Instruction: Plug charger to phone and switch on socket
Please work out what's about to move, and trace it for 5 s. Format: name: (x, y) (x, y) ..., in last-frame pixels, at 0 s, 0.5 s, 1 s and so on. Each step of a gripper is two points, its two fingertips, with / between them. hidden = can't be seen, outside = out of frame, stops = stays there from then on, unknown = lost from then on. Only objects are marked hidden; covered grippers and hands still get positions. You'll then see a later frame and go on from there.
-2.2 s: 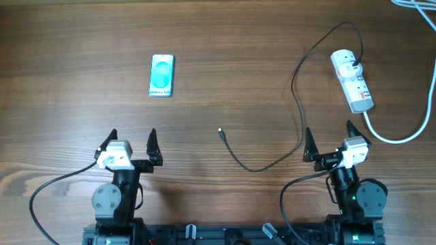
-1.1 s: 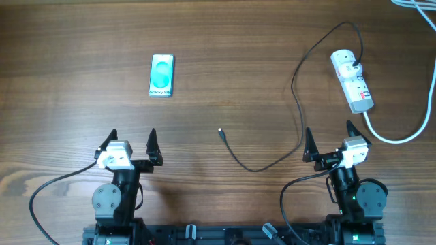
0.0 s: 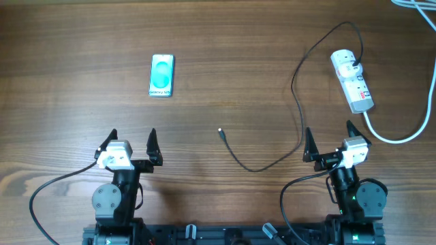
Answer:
blue-screen Galaxy phone: (161, 76) (161, 76) (161, 76) (161, 76) (161, 76) (161, 76) (163, 95) (165, 115) (166, 120) stops
robot's left gripper: (116, 130)/(152, 129) (116, 130)/(152, 129) (107, 112)/(145, 110) (161, 116)/(174, 106) (149, 99)/(173, 87) (148, 88)/(176, 85) (153, 96)/(172, 95) (154, 134)/(184, 129) (155, 123)/(185, 118) stops

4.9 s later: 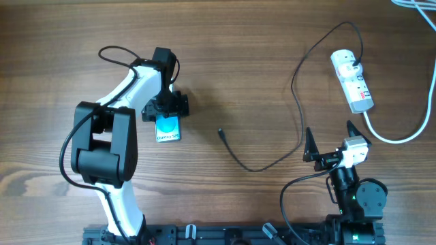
blue-screen Galaxy phone: (168, 120) (168, 120) (169, 120) (169, 120) (169, 120) (169, 120) (170, 119) (175, 111) (181, 100) (184, 88) (190, 91)
robot's left gripper: (156, 120)/(184, 117) (156, 124)/(186, 120) (159, 123)/(182, 120) (157, 121)/(184, 116) (158, 120)/(184, 117) (156, 121)/(185, 117) (161, 121)/(181, 118) (167, 114)/(183, 108) (174, 106)/(186, 98) (178, 91)/(187, 82) (191, 97)/(200, 88)
robot's right gripper: (309, 128)/(346, 122) (309, 128)/(346, 122) (309, 128)/(346, 122) (309, 128)/(346, 122) (309, 128)/(346, 122) (309, 128)/(346, 122) (309, 128)/(346, 122) (309, 128)/(346, 122) (303, 124)/(340, 111) (272, 64)/(287, 68) (187, 103)/(207, 97)

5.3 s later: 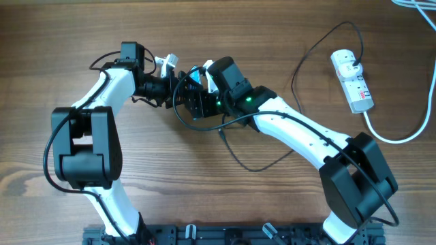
blue-screen Galaxy phone: (194, 93) (196, 88) (197, 83) (193, 75) (189, 66) (188, 63) (191, 67) (194, 70) (183, 87) (173, 105) (172, 121)
robot's left gripper: (192, 97)/(202, 89) (197, 98)/(206, 89) (198, 97)/(208, 88) (195, 77)/(193, 70) (189, 69)/(190, 64) (189, 63)/(189, 62) (194, 66)/(194, 65) (197, 67)/(197, 65) (200, 68)/(200, 67) (185, 91)/(186, 90) (169, 118)/(170, 118)
robot's right gripper: (186, 102)/(207, 98) (193, 101)/(203, 100) (202, 100)/(203, 100) (196, 82)/(197, 82) (191, 79)/(192, 79) (191, 76)/(193, 78) (191, 87)/(191, 87) (191, 91)/(191, 91) (194, 90)/(194, 90) (200, 82)/(214, 92) (233, 91)/(261, 96)

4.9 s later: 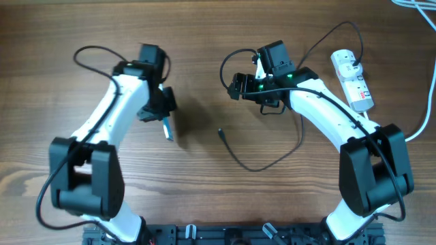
blue-screen Galaxy phone: (164, 118) (175, 123) (178, 125) (184, 110) (189, 94) (179, 78) (175, 82) stops
robot's left gripper: (163, 115)/(164, 115) (174, 122)/(176, 121) (175, 124)/(179, 123) (176, 121)/(180, 120) (189, 91)/(190, 90) (181, 75)/(181, 75) (174, 81)/(174, 81) (174, 80)/(174, 79) stops
robot's right gripper: (230, 90)/(257, 96) (235, 92)/(263, 98) (235, 93)/(264, 98) (235, 93)/(264, 98) (235, 95)/(263, 99) (214, 131)/(224, 124) (227, 139)/(236, 132) (223, 127)/(228, 123) (220, 135)/(224, 131) (224, 135)/(230, 131) (225, 135)/(226, 134)

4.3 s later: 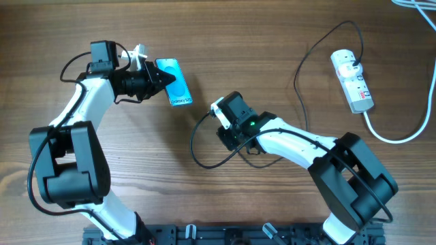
blue-screen Galaxy phone: (174, 82) (174, 81) (175, 81) (175, 80) (176, 80) (176, 78) (175, 67) (175, 61) (174, 60) (173, 57) (173, 56)
black charger cable: (302, 104) (303, 104) (304, 103) (304, 103) (305, 103) (301, 102) (285, 96) (275, 92) (274, 90) stops
robot's left gripper: (174, 79)/(174, 79) (174, 79)/(174, 78) (175, 77)/(175, 77) (175, 77)/(175, 77) (176, 77)/(176, 76) (177, 76)/(177, 76) (181, 58)/(181, 58) (175, 58)/(175, 57) (175, 56)/(174, 56) (173, 54)/(173, 53) (173, 52)/(173, 52)
robot's right gripper: (223, 134)/(229, 128) (225, 134)/(225, 134) (223, 133)/(226, 131) (223, 130)/(226, 128) (223, 134)/(225, 133) (225, 140)/(225, 140) (192, 113)/(192, 113) (184, 99)/(184, 99) (181, 94)/(181, 94) (181, 92)/(181, 92) (183, 89)/(184, 89)

